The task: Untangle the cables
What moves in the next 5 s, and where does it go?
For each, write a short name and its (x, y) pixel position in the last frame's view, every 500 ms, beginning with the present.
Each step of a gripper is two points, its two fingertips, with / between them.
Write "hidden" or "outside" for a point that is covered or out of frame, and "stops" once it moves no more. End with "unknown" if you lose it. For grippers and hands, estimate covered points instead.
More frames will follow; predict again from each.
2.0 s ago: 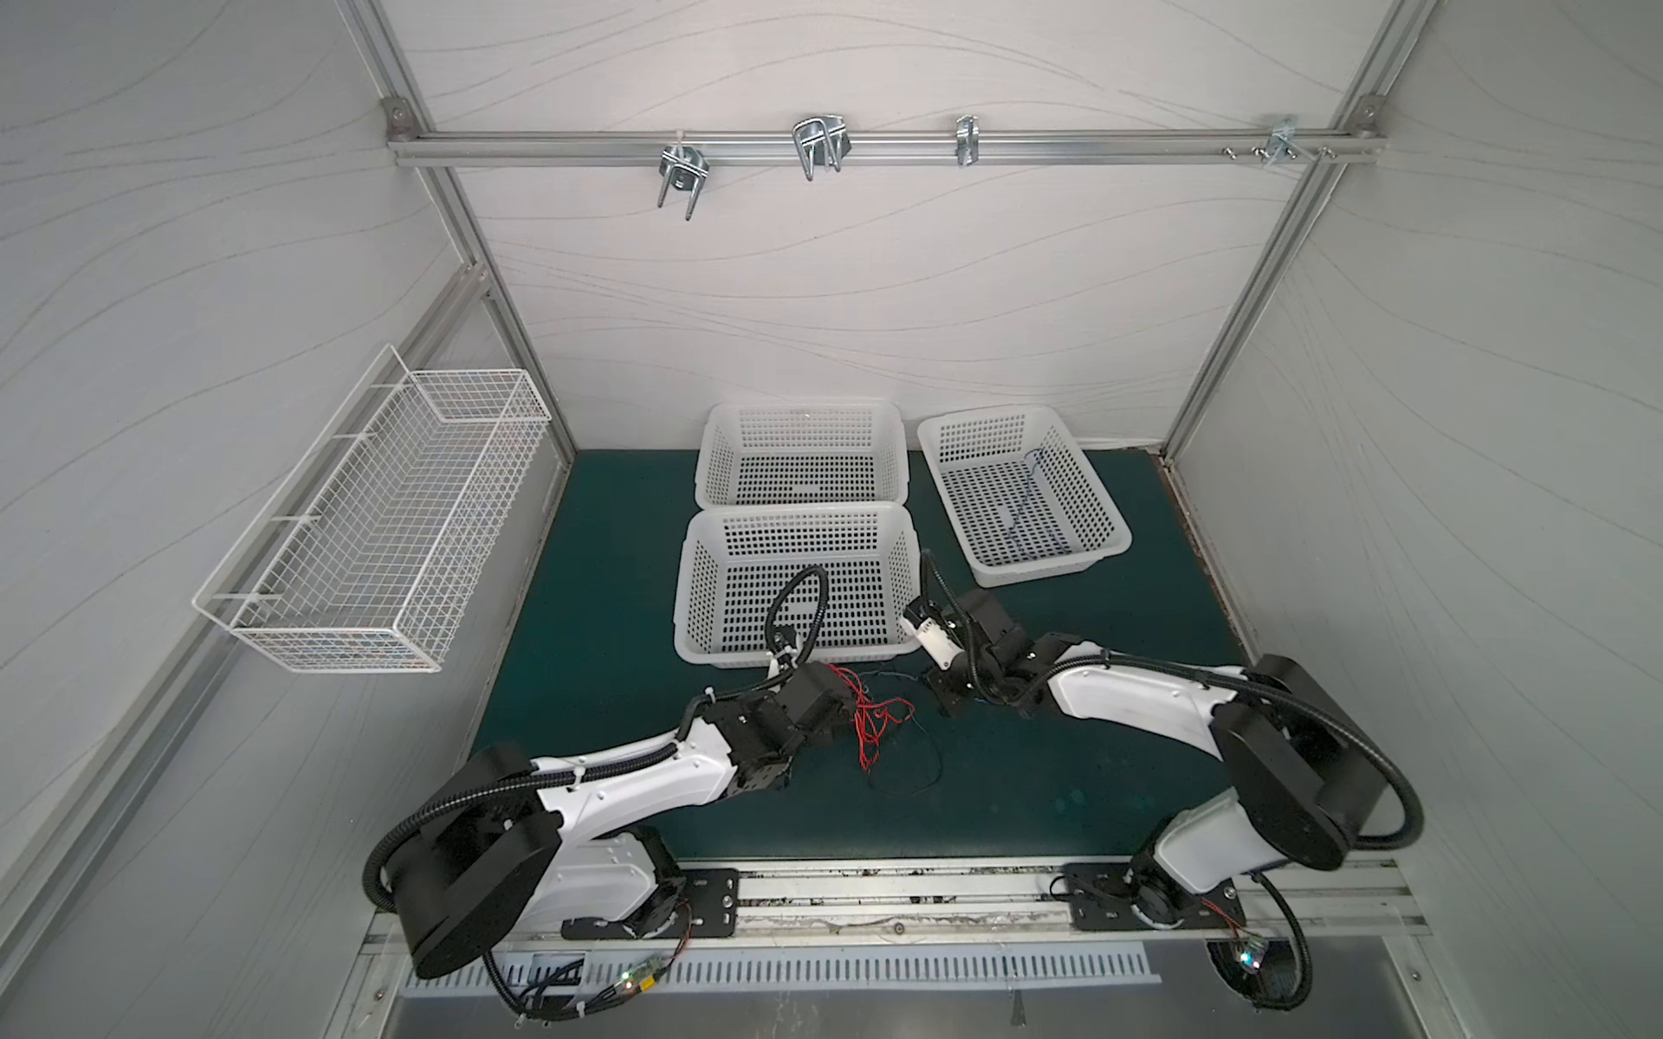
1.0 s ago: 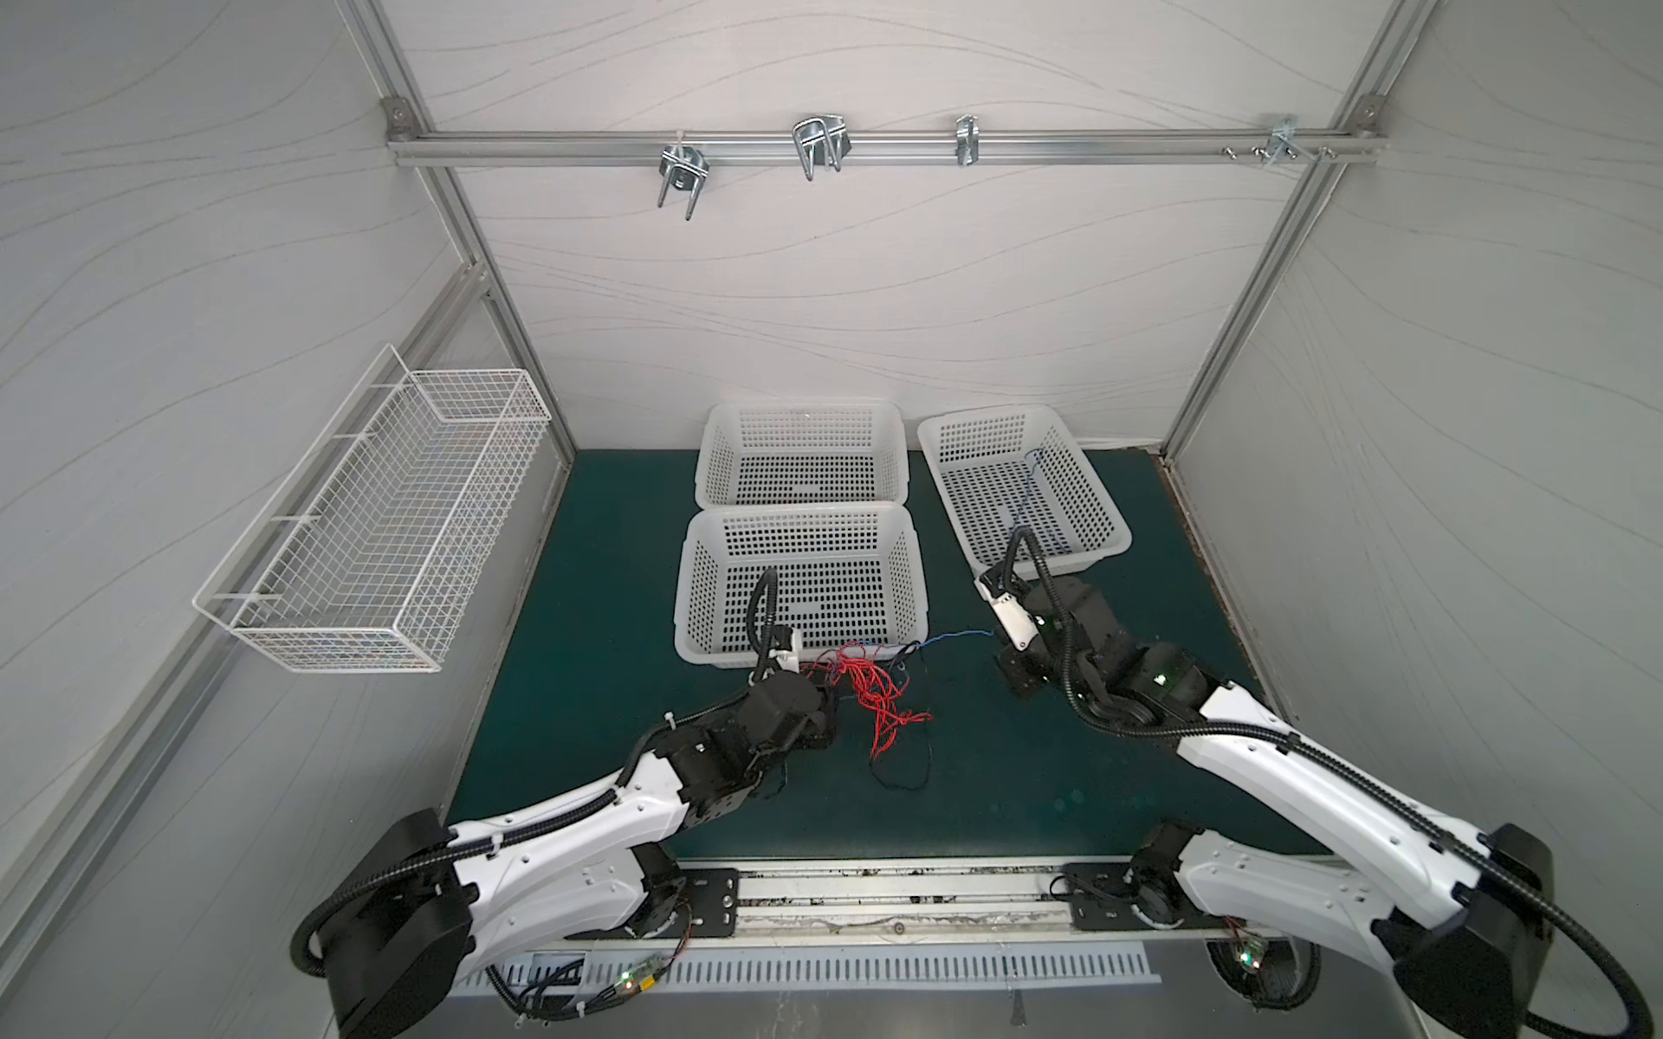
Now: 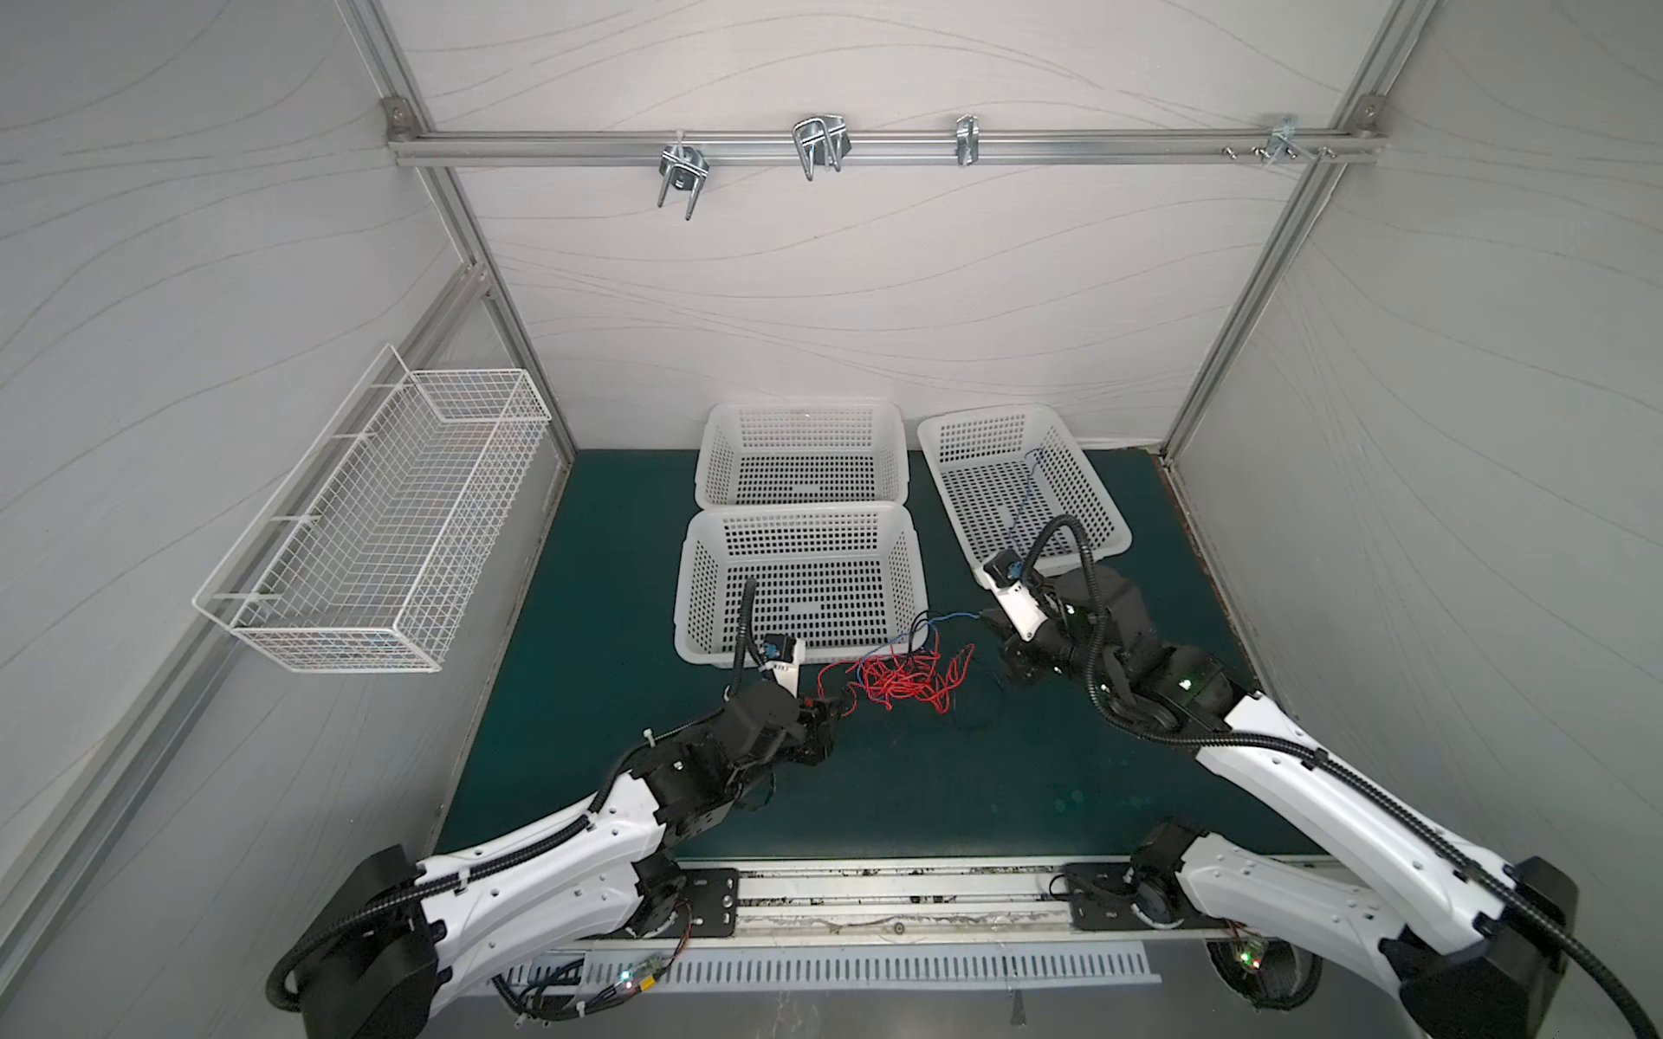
red cable: (904, 678) (907, 688) (907, 694) (915, 681) (915, 686) (908, 688) (889, 698) (839, 722) (850, 717) (878, 717) (883, 717)
blue cable: (959, 623) (959, 623) (959, 621) (961, 608) (961, 608) (969, 604) (992, 596) (1026, 603) (1057, 578) (1029, 520) (1039, 507)
black cable: (930, 699) (954, 707) (946, 707) (941, 699) (938, 701) (932, 704) (921, 715) (902, 743) (918, 731) (946, 722) (948, 725)
left gripper: (842, 694)/(850, 704) (852, 694)/(857, 704) (857, 694)/(863, 704) (852, 701)/(857, 717) (863, 701)/(870, 714) (858, 692)/(868, 707) (845, 694)/(852, 703) (793, 694)/(801, 701) (793, 699)/(801, 707) (824, 699)/(831, 707) (829, 696)/(837, 704)
right gripper: (985, 616)/(987, 623) (982, 613)/(985, 621) (980, 613)/(982, 621) (987, 595)/(990, 603) (982, 597)/(985, 605) (1002, 591)/(1005, 598) (1059, 579)/(1061, 587) (1143, 590)/(1146, 597) (1145, 567)/(1148, 575) (1115, 530)/(1117, 538) (1141, 517)/(1143, 525)

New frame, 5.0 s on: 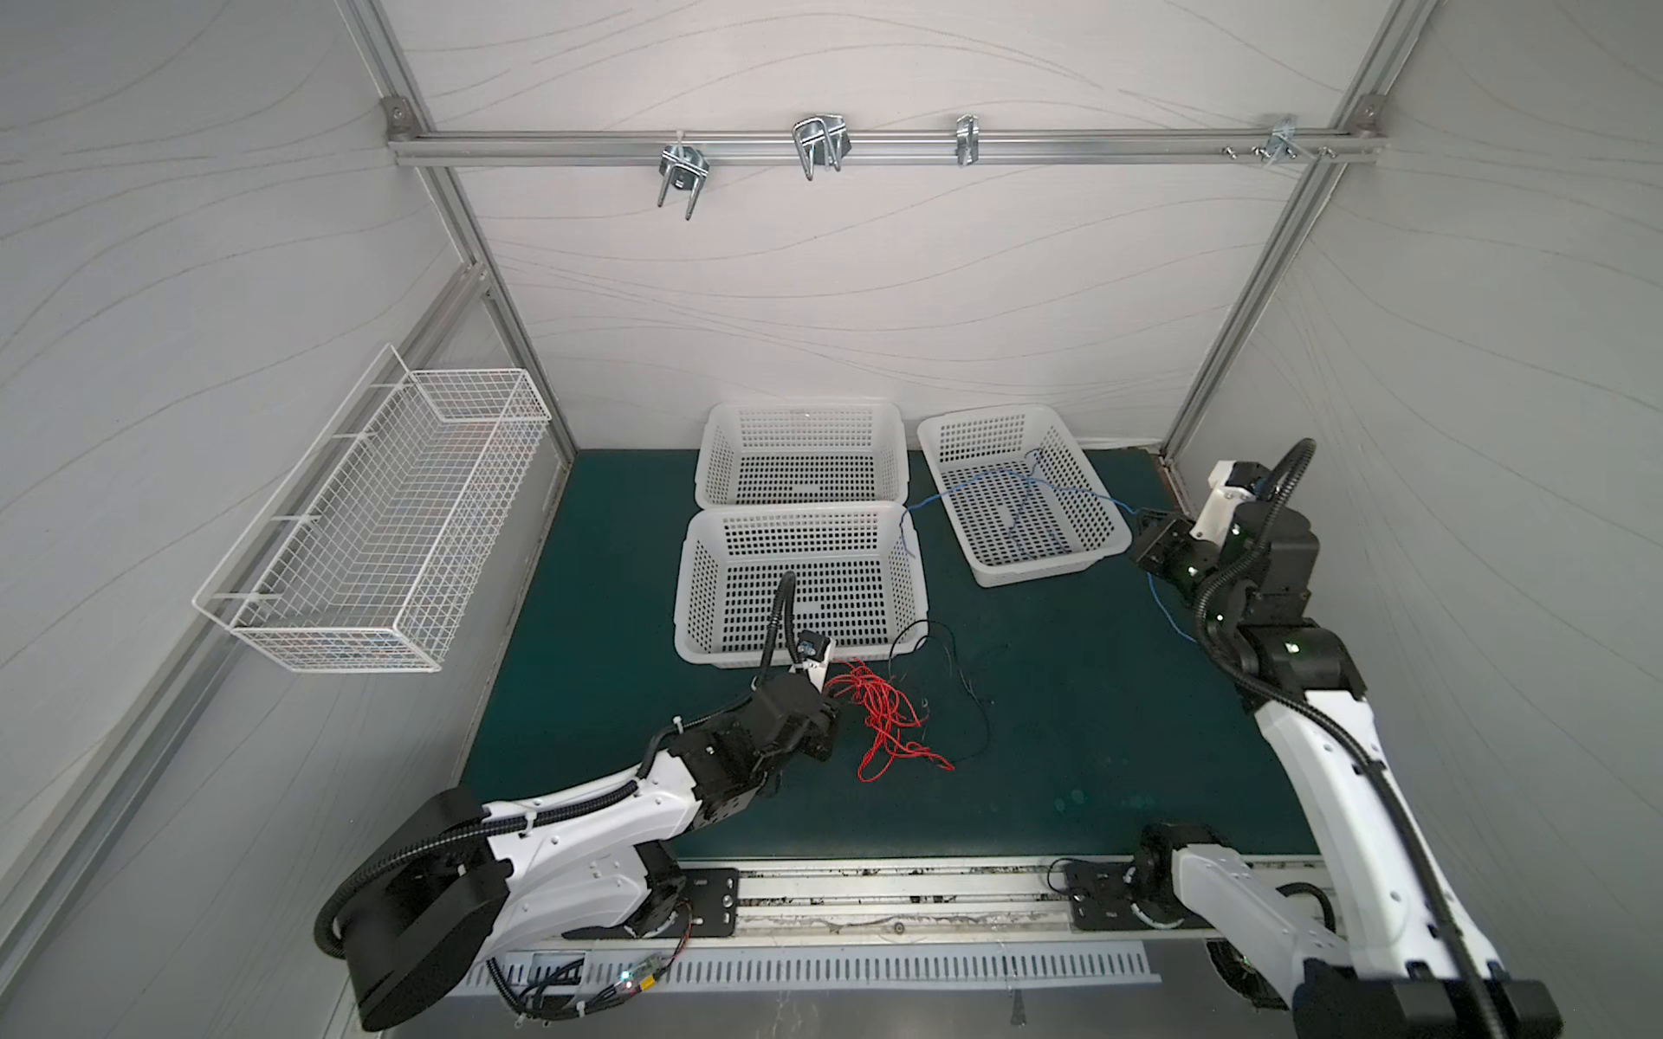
blue cable: (1039, 507) (1024, 481) (1015, 455) stops
left gripper: (829, 696)/(837, 704) (842, 691)/(850, 699) (851, 687)/(858, 695) (858, 685)/(866, 693) (860, 683)/(868, 691) (860, 683)/(868, 691) (857, 683)/(865, 691) (852, 684)/(860, 692) stops
right gripper: (1141, 517)/(1143, 525) (1104, 496)/(1107, 504) (1060, 475)/(1064, 483) (1032, 467)/(1038, 475) (1023, 477)/(1029, 485) (1019, 493)/(1034, 507) (1026, 465)/(1031, 488) (988, 578)/(996, 602) (966, 643)/(972, 663) (967, 636)/(970, 647) (1002, 611)/(1005, 618)

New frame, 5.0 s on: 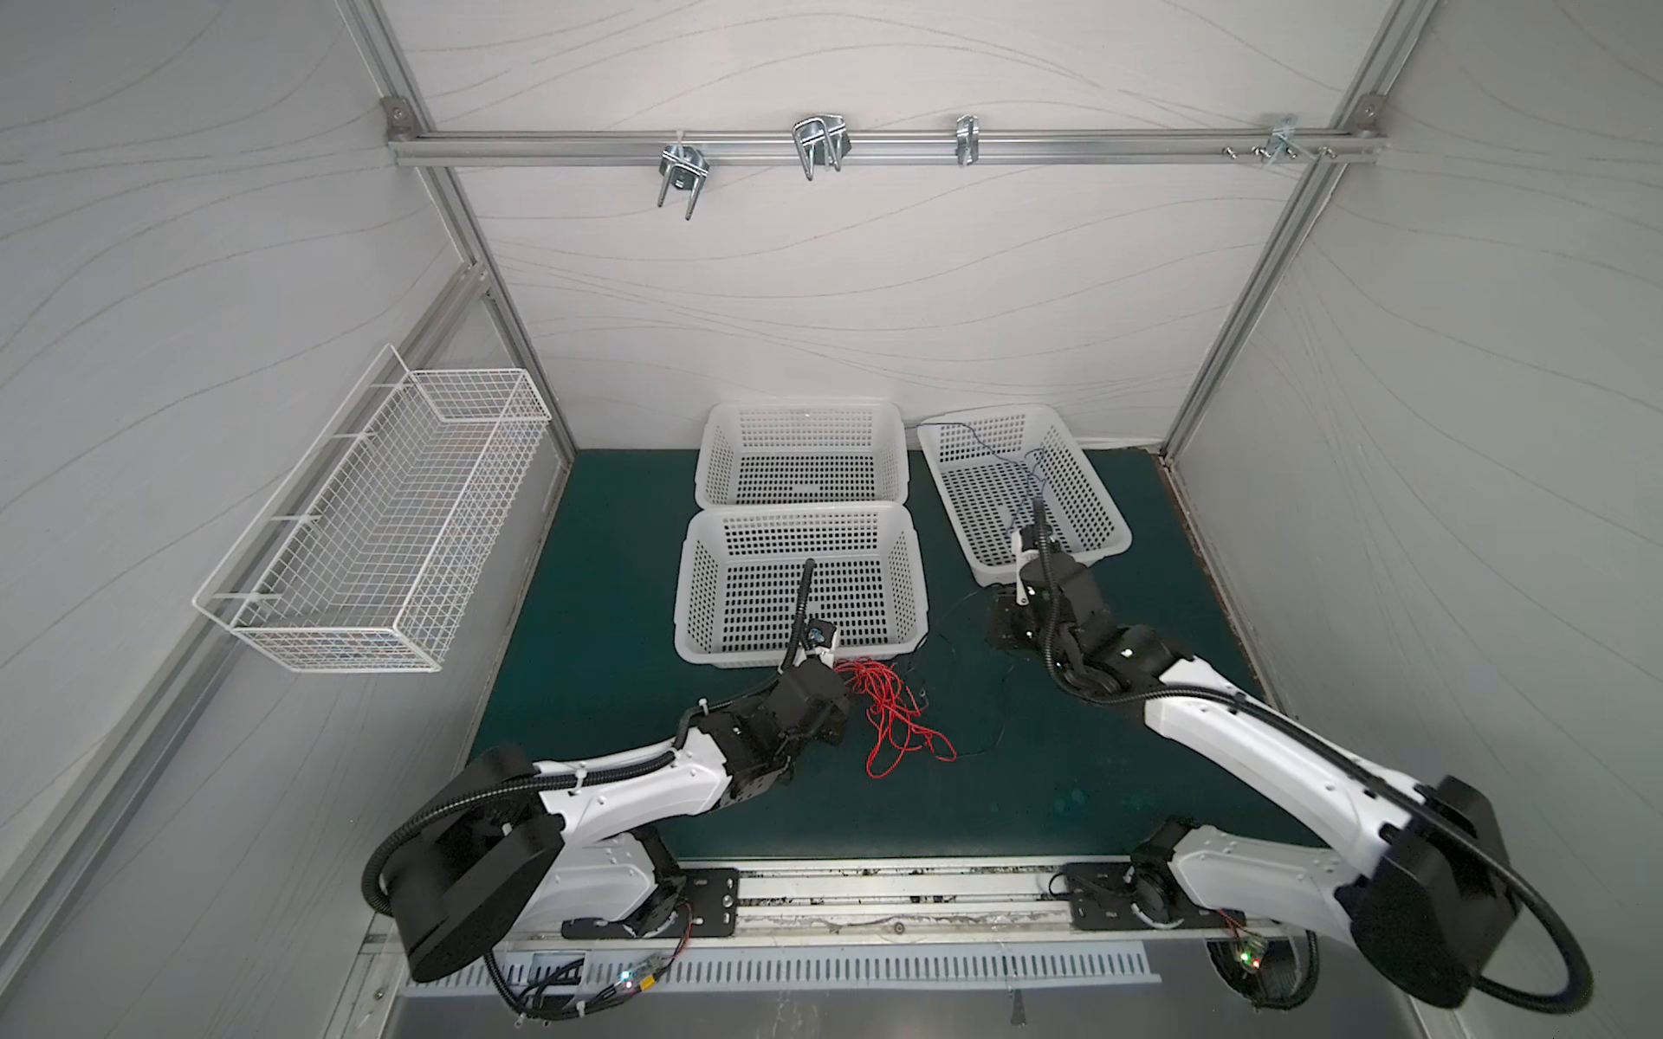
black cable: (956, 652) (1000, 603) (1042, 592) (1087, 567) (1136, 539) (1148, 518) (1085, 507) (1037, 451) (963, 440) (903, 495) (871, 578)
black cable: (959, 720) (964, 717) (946, 753) stops
right gripper: (998, 616)/(1000, 623) (1065, 543)/(1068, 551) (1159, 530)/(1161, 538) (1218, 497)/(1220, 504) (1270, 443)/(1272, 451) (1259, 401)/(1262, 409) (1130, 373)/(1133, 381) (1050, 286)/(1053, 294) (972, 270)/(974, 278) (890, 345)/(893, 353) (867, 473)/(870, 480)

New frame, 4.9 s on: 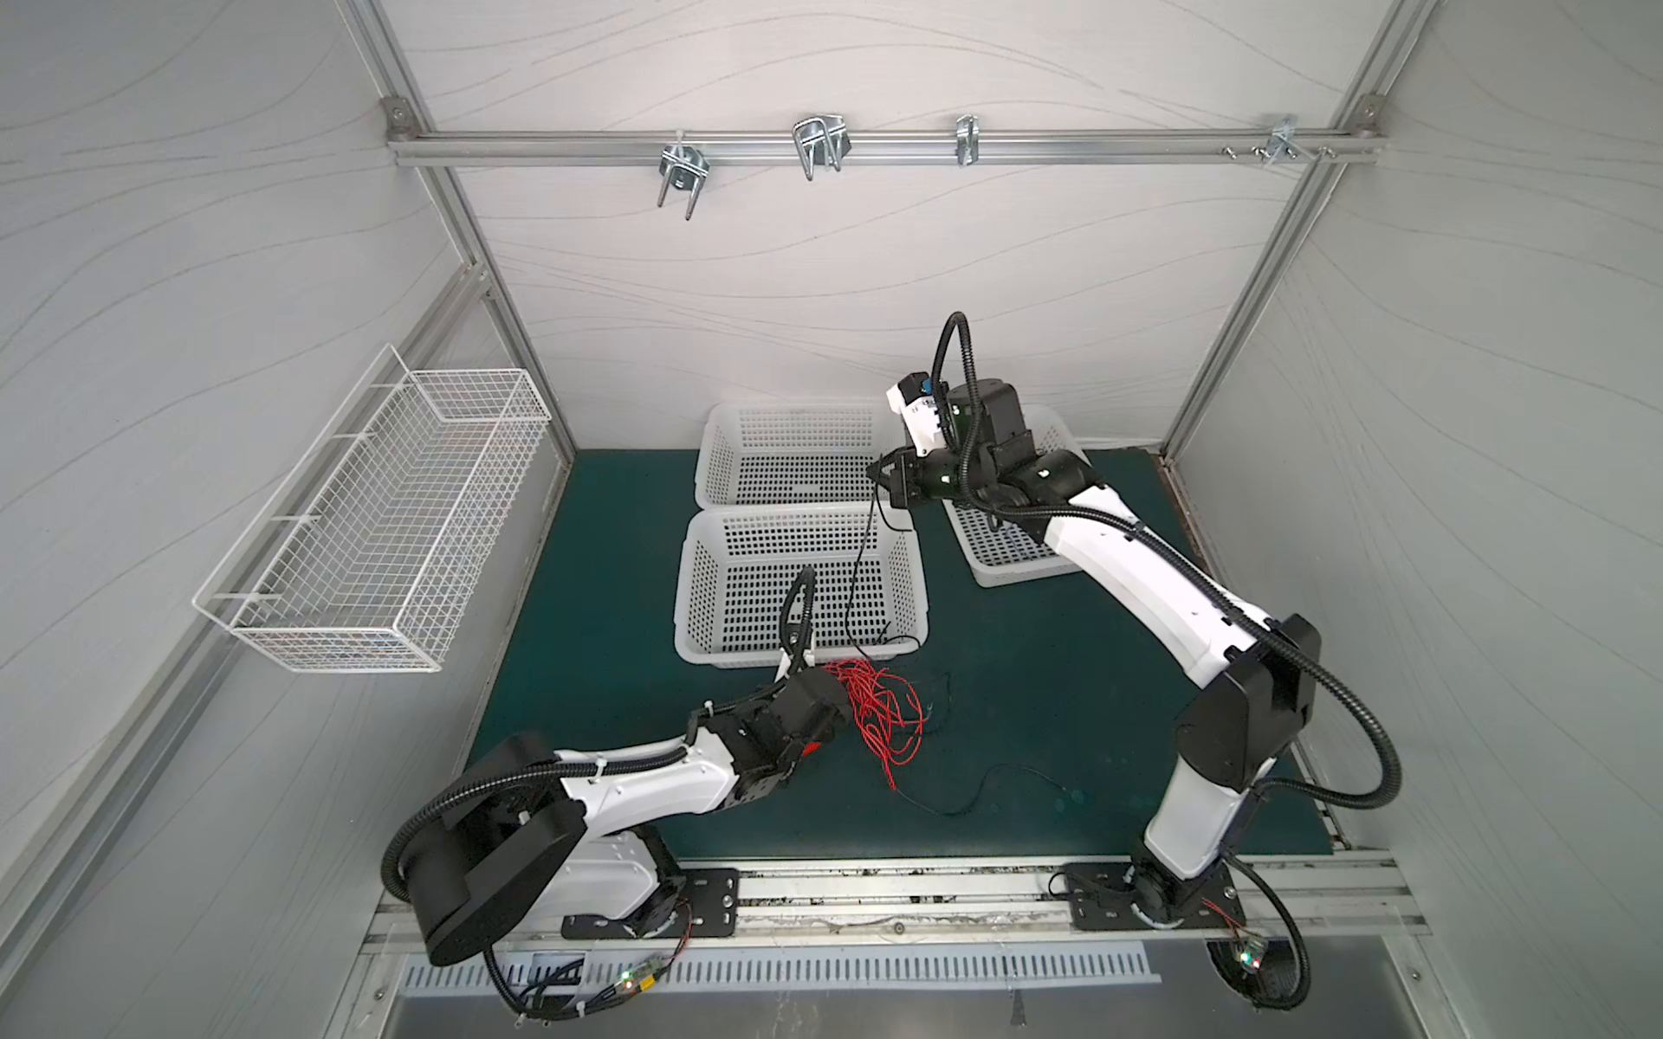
black cable: (873, 577) (859, 590) (849, 550) (826, 574) (817, 582) stops
right gripper: (868, 468)/(870, 475) (861, 507)/(864, 514) (894, 448)/(896, 456) (850, 509)/(852, 516) (843, 538)/(850, 558) (880, 540)/(894, 566) (936, 628)/(952, 654) (932, 672)/(947, 698) (917, 674)/(931, 698) (922, 668)/(931, 684) (930, 663)/(935, 672)

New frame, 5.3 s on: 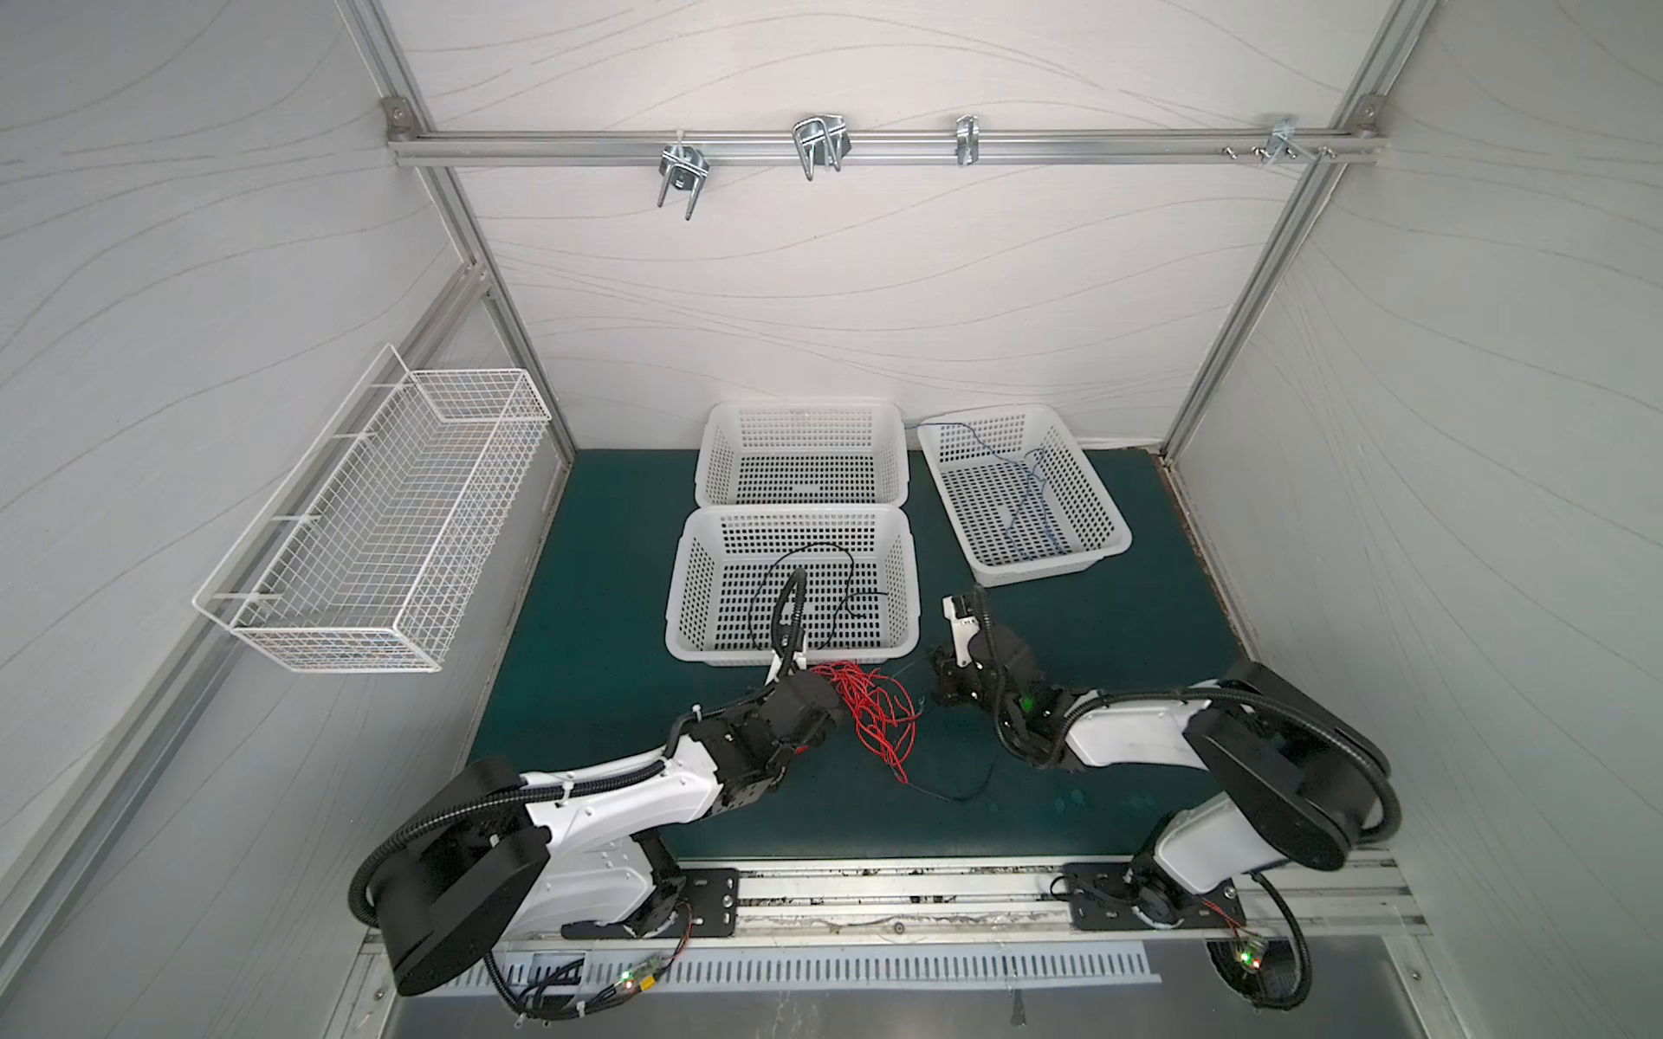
red cable: (876, 712) (883, 707) (895, 694) (904, 684) (904, 687) (904, 681) (904, 678) (904, 683) (900, 691) stops
black cable: (954, 753) (969, 696) (1004, 660) (1037, 629) (1061, 610) (1090, 577) (1118, 559) (1120, 564) (1076, 581) (1068, 612) (1076, 631)
left gripper: (829, 688)/(837, 696) (834, 686)/(842, 694) (840, 683)/(848, 691) (844, 681)/(852, 688) (842, 681)/(850, 688) (842, 681)/(850, 688) (843, 681)/(851, 688) (844, 681)/(852, 688) (841, 682)/(851, 693) (854, 683)/(864, 700) (909, 681)/(917, 703)
right gripper: (933, 660)/(938, 668) (1011, 642)/(1013, 649) (1080, 603)/(1083, 610) (1148, 563)/(1150, 571) (1200, 526)/(1200, 536) (1238, 504)/(1238, 515) (1283, 490)/(1283, 501) (1281, 486)/(1281, 496) (1201, 498)/(1201, 509) (1146, 508)/(1146, 518) (1123, 510)/(1124, 519)

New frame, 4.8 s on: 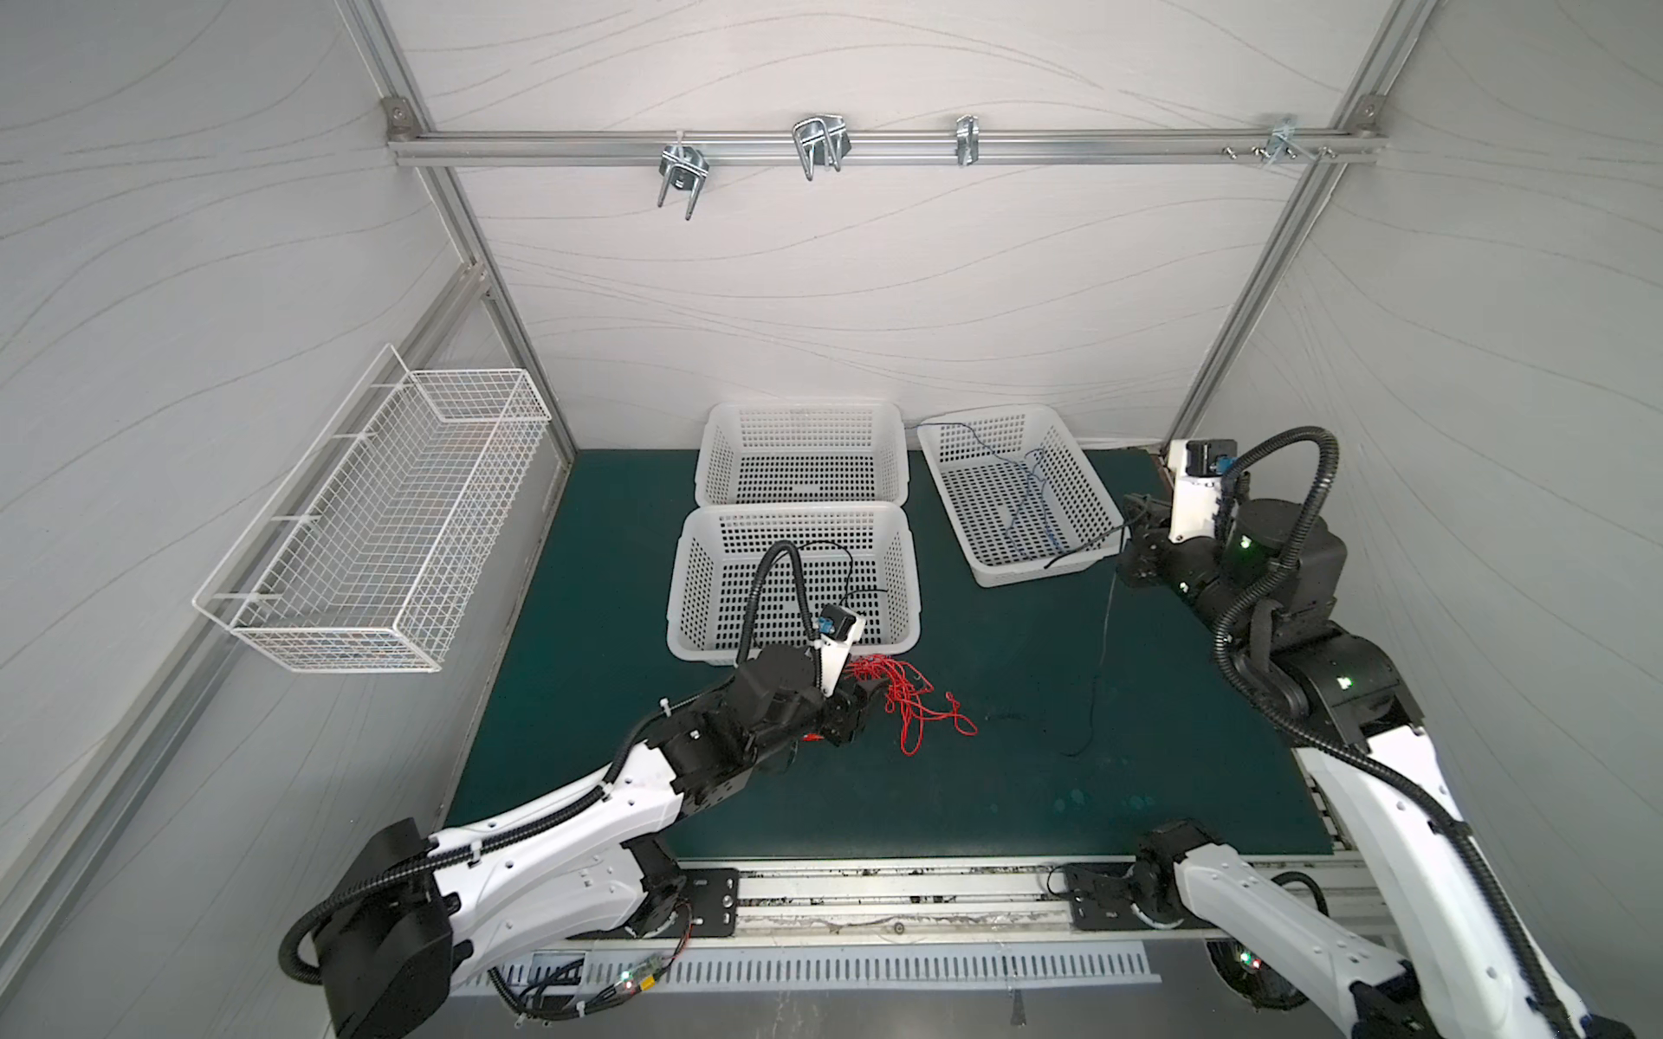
black cable: (1084, 636) (1065, 623) (1058, 612) (1059, 614) (1064, 635) (1054, 613) (1032, 540) (1003, 488) (922, 473) (856, 540) (827, 577)
left gripper: (868, 683)/(878, 704) (970, 678)/(975, 702) (1042, 662)/(1049, 684) (1071, 646)/(1079, 662) (1064, 638)/(1068, 647) (1056, 594)/(1059, 602) (1026, 540)/(1032, 548) (987, 512)/(993, 519) (904, 509)/(909, 517) (860, 554)/(867, 560) (843, 585)/(859, 594)
right gripper: (1130, 509)/(1130, 519) (1112, 511)/(1114, 519) (1104, 513)/(1107, 521) (1113, 536)/(1115, 545) (1136, 589)/(1136, 602) (1130, 631)/(1125, 681) (1115, 657)/(1117, 701) (1089, 647)/(1089, 688) (1076, 644)/(1073, 681) (1063, 640)/(1062, 679) (1048, 637)/(1050, 675)

